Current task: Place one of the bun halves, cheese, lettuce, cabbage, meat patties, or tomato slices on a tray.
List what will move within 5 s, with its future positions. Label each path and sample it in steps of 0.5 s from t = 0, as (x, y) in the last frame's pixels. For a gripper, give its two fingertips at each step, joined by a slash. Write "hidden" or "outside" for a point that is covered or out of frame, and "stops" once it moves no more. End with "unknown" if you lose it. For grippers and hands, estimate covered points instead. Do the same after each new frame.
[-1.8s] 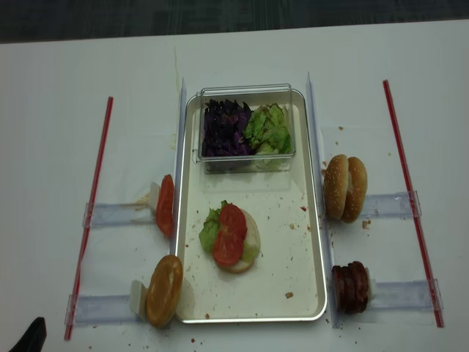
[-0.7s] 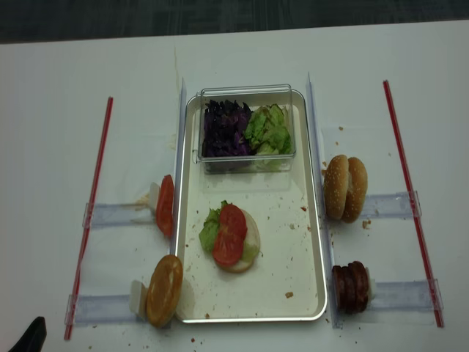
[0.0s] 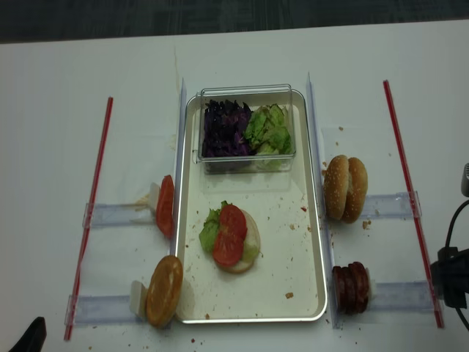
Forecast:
robot's right gripper: outside outside outside (449, 272)/outside (423, 282)/outside (364, 312)/(412, 300) (314, 303)/(362, 288) (307, 296)/(354, 282) (304, 301)/(351, 287) (306, 300)/(347, 287) (314, 297)/(349, 286)

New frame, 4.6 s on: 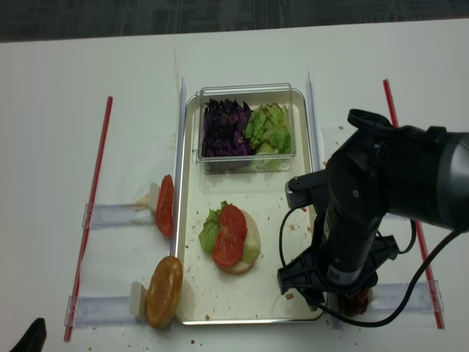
round meat slice: (348, 288) (348, 289) (347, 289) (347, 290) (347, 290) (347, 287) (347, 285) (347, 284) (347, 282) (347, 278) (344, 270)
robot's right gripper: (309, 300)/(346, 288) (316, 297)/(350, 286) (328, 293)/(352, 284) (340, 289)/(351, 285) (340, 288)/(350, 285) (341, 285)/(351, 281) (344, 287)/(354, 283) (343, 289)/(354, 286) (344, 289)/(355, 285) (346, 291)/(356, 287) (344, 284)/(355, 281)

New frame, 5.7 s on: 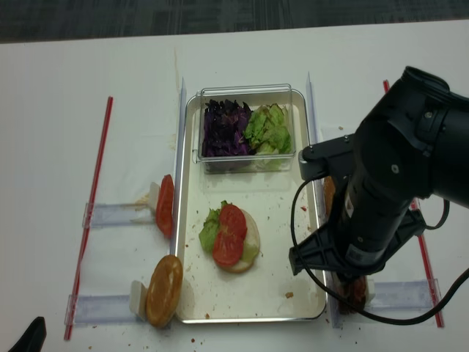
round meat slice: (343, 264) (305, 261) (274, 243) (251, 233) (229, 223) (227, 231) (226, 234) (228, 237) (229, 237) stops
robot's right gripper: (341, 275)/(352, 272) (299, 264)/(309, 259) (267, 229)/(276, 226) (213, 245)/(220, 243) (210, 227)/(215, 228) (208, 232)/(213, 233) (208, 236)/(213, 238) (211, 238)/(216, 240) (212, 239)/(217, 240) (212, 238)/(218, 240) (204, 235)/(226, 241)

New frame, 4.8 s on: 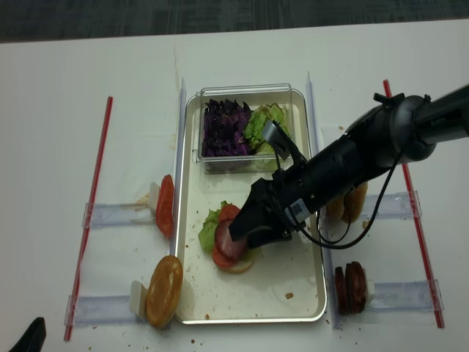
robot's right gripper: (206, 236)/(224, 241) (202, 234)/(227, 241) (202, 231)/(227, 238) (215, 229)/(241, 228) (240, 203)/(270, 194) (284, 167)/(318, 150) (319, 142)/(353, 120) (326, 140)/(361, 117) (378, 119)/(417, 102) (431, 107)/outside (428, 106)/outside

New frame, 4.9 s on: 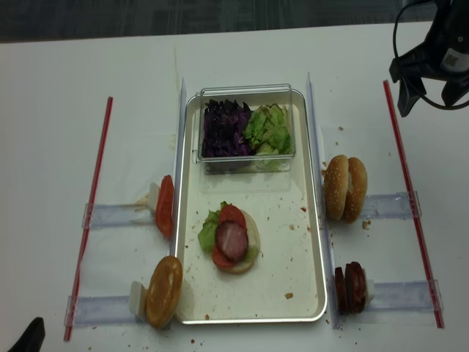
robot's right gripper: (428, 106)/outside (429, 102)/outside (453, 69)/outside outside outside outside outside outside outside stops

